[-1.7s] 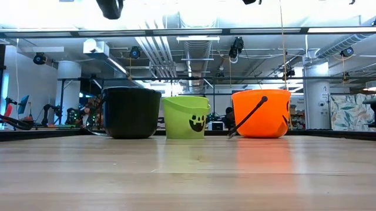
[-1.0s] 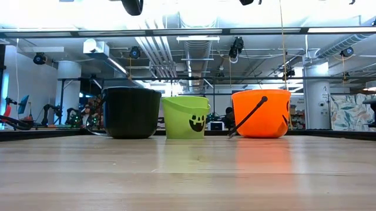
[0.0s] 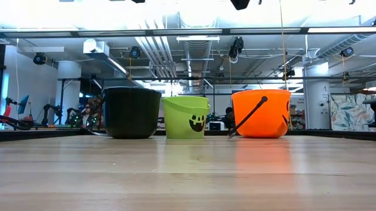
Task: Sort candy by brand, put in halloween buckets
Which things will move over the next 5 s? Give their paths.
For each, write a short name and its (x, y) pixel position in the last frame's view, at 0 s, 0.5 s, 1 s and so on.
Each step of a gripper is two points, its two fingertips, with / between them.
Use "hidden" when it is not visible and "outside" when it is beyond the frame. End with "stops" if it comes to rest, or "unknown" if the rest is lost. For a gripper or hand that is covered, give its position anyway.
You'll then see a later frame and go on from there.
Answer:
yellow candy packet: hidden hidden (140, 46) (133, 87) hidden hidden hidden hidden hidden hidden hidden
robot's left gripper: outside outside (126, 36)/(126, 36) (129, 86)/(129, 86) (136, 70)/(137, 68) outside outside outside (83, 1)/outside (90, 20)/(87, 17) (95, 36)/(93, 32)
robot's right gripper: outside outside (209, 9)/(210, 24) (207, 37)/(212, 47) (209, 40)/(215, 50) (212, 21)/(211, 31) (239, 26)/(235, 37) (243, 24)/(240, 35) (244, 28)/(242, 37) (264, 46)/(262, 56) (262, 72)/(266, 79)

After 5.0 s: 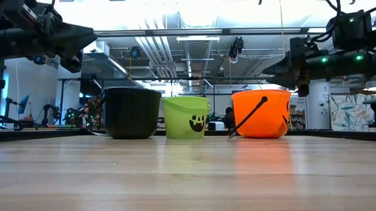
robot's right gripper: (262, 72)/(266, 79) (263, 80)/(266, 87) (263, 80)/(266, 87) (263, 80)/(266, 87) (263, 80)/(266, 87) (263, 80)/(266, 87) (263, 80)/(266, 87) (263, 80)/(266, 87) (266, 71)/(268, 79) (287, 21)/(283, 34) (299, 5)/(292, 19)

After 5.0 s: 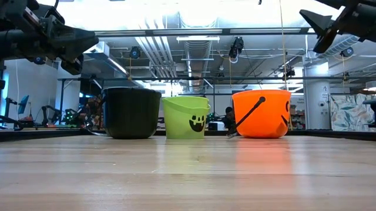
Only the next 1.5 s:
robot's right gripper: (299, 5)/(292, 19) (293, 12)/(288, 26) stops

